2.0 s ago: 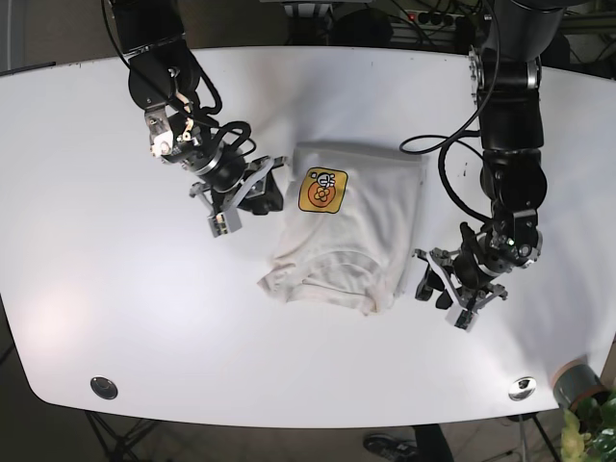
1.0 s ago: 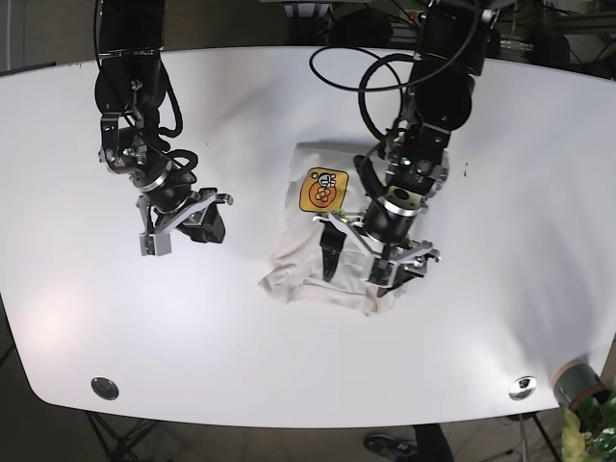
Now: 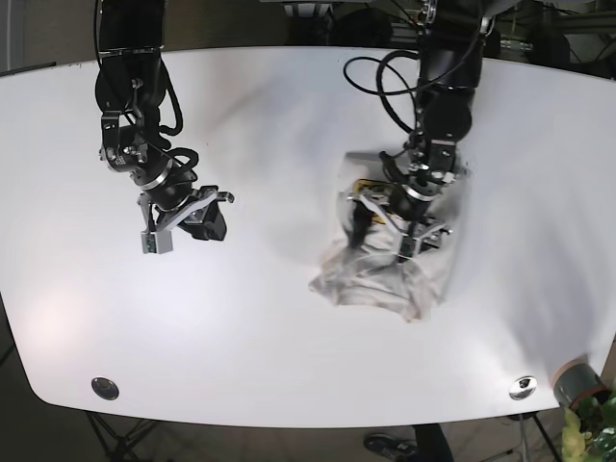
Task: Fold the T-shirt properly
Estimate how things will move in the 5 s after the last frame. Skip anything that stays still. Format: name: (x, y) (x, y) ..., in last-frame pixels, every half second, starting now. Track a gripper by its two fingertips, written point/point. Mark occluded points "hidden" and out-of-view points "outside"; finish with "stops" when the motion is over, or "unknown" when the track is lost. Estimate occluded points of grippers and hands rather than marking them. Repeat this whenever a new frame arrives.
white T-shirt with orange print: (394, 236) (526, 216) (586, 189) (597, 174) stops
black T-shirt with purple print: hidden hidden hidden hidden hidden hidden (306, 296) (293, 280) stops
robot's left gripper: (400, 239)/(361, 227) (540, 220)/(504, 213) (600, 193)/(567, 187) outside/(592, 167) (614, 217)/(581, 206) (562, 250)/(525, 239) (489, 226)/(447, 215) (479, 199)/(437, 189) (478, 201)/(436, 191) (463, 202)/(420, 190) (465, 201)/(423, 189)
robot's right gripper: (220, 238)/(208, 237) (221, 239)/(209, 239) (221, 238)/(209, 237) (221, 243)/(209, 243) (211, 239)/(198, 240) (197, 243)/(183, 245) (194, 202)/(179, 205) (203, 171)/(188, 174) (202, 176)/(187, 179) (205, 232)/(176, 237) (237, 284)/(205, 298)

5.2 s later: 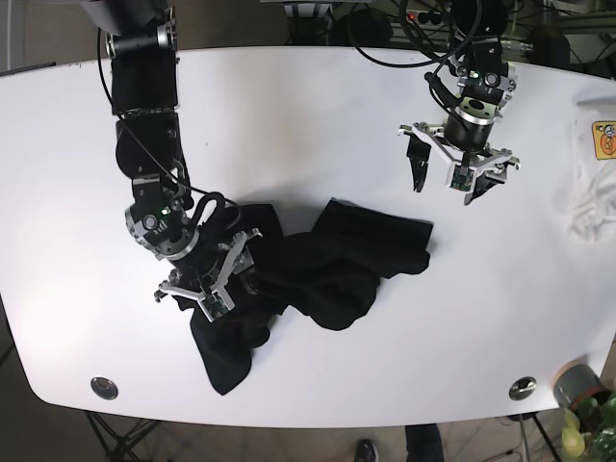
white T-shirt with orange print: (598, 173) (602, 238) (603, 266) hidden hidden hidden hidden hidden hidden hidden hidden
black T-shirt with purple print: (291, 276) (291, 276) (291, 276) (291, 275) (291, 281) (289, 316) (288, 378) (293, 417) (293, 407) (292, 397) (292, 389)
robot's left gripper: (466, 201)/(423, 189) (464, 196)/(422, 184) (462, 193)/(420, 182) (462, 193)/(421, 182) (464, 201)/(423, 190) (449, 214)/(407, 201) (407, 214)/(367, 198) (365, 254)/(325, 237) (334, 277)/(294, 259) (289, 271)/(254, 248) (275, 300)/(240, 277)
robot's right gripper: (251, 293)/(221, 310) (264, 322)/(239, 341) (264, 300)/(241, 319) (265, 284)/(243, 302) (254, 315)/(251, 318) (261, 438)/(257, 442) outside outside outside outside outside

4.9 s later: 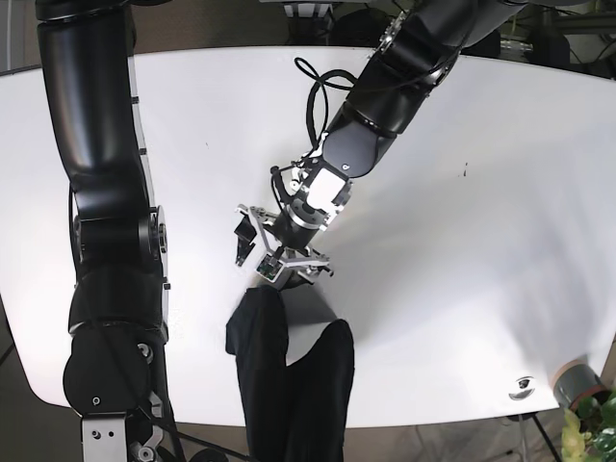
black T-shirt with purple print: (292, 389) (294, 389) (291, 393) (290, 395) (304, 408) (305, 397) (311, 353) (323, 299) (335, 245) (340, 218) (343, 213)
robot's left gripper: (281, 292)/(248, 268) (286, 339)/(248, 323) (269, 335)/(263, 332) (307, 351)/(306, 351) (404, 403)/(403, 403) (438, 406)/(437, 406) (440, 325)/(439, 325) (452, 237)/(451, 237) (482, 181)/(481, 180) (493, 167)/(492, 167) (494, 169)/(494, 168)
robot's right gripper: outside outside outside outside outside outside (135, 381)/(131, 381) (133, 271)/(129, 271) (157, 210)/(154, 209) (172, 177)/(160, 174) (212, 220)/(160, 216)

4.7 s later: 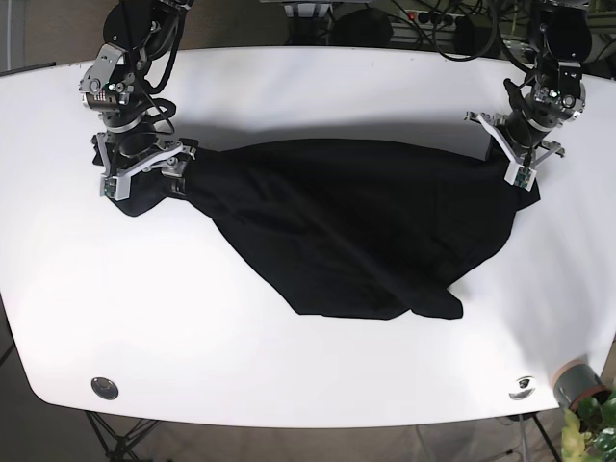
black T-shirt with purple print: (343, 215) (343, 212) (343, 212) (343, 212) (343, 212) (343, 212) (343, 212) (339, 217) (323, 241) (307, 265) (299, 333)
robot's left gripper: (494, 169)/(493, 168) (495, 169)/(494, 169) (495, 170)/(494, 169) (494, 170)/(493, 169) (494, 170)/(493, 169) (494, 170)/(493, 169) (494, 170)/(493, 169) (494, 172)/(494, 171) (496, 183)/(495, 183) (506, 272)/(505, 272) (484, 367)/(483, 367)
robot's right gripper: (181, 190)/(140, 181) (249, 240)/(196, 244) (305, 246)/(273, 255) (317, 245)/(286, 253) (309, 258)/(278, 266) (317, 252)/(287, 260) (323, 246)/(294, 254) (310, 249)/(308, 250) (294, 268)/(291, 269) (232, 347)/(229, 347) outside

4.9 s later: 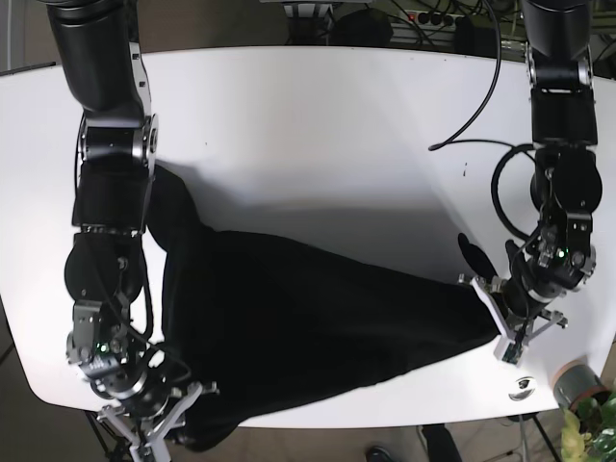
black T-shirt with purple print: (295, 316) (311, 380) (309, 413) (286, 350) (284, 284) (288, 248) (293, 231) (299, 219) (303, 211) stops
robot's left gripper: (485, 342)/(484, 342) (510, 451)/(509, 451) (495, 451)/(494, 450) (450, 331)/(449, 330) (443, 222)/(442, 221) (435, 160)/(435, 159) (465, 130)/(464, 129) (482, 138)/(465, 126) (481, 185)/(453, 168) (452, 163)/(429, 139) (457, 143)/(436, 117)
robot's right gripper: (191, 440)/(188, 441) outside outside (87, 357)/(84, 357) (100, 235)/(98, 235) (109, 191)/(106, 190) (126, 149)/(124, 148) (148, 157)/(109, 148) (132, 197)/(88, 187) (127, 224)/(87, 211) (123, 225)/(86, 210)

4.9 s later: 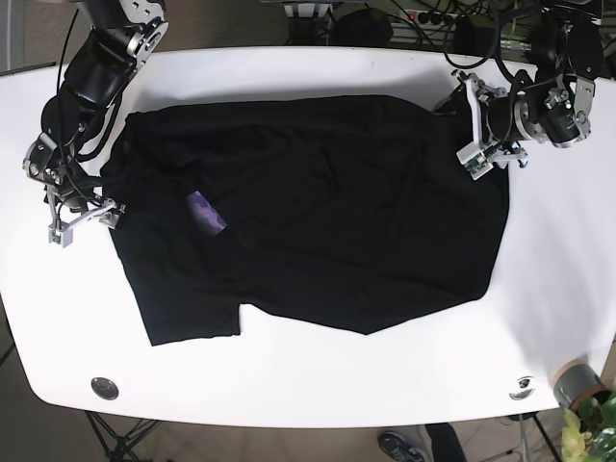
robot's left gripper: (458, 144)/(437, 118) (461, 148)/(441, 121) (427, 133)/(408, 106) (406, 160)/(387, 132) (478, 251)/(449, 240) (530, 284)/(503, 284) (536, 286)/(502, 293) (500, 277)/(467, 278) (476, 283)/(443, 282) (450, 279)/(442, 277) (471, 286)/(469, 286)
robot's right gripper: (123, 225)/(85, 210) (156, 233)/(118, 220) (141, 223)/(139, 222) (141, 223)/(138, 222) (141, 223)/(138, 222) (141, 223)/(139, 222) (142, 223)/(139, 222) (142, 223)/(139, 222) (142, 223)/(140, 222) (142, 223)/(140, 223) (153, 250)/(151, 249)

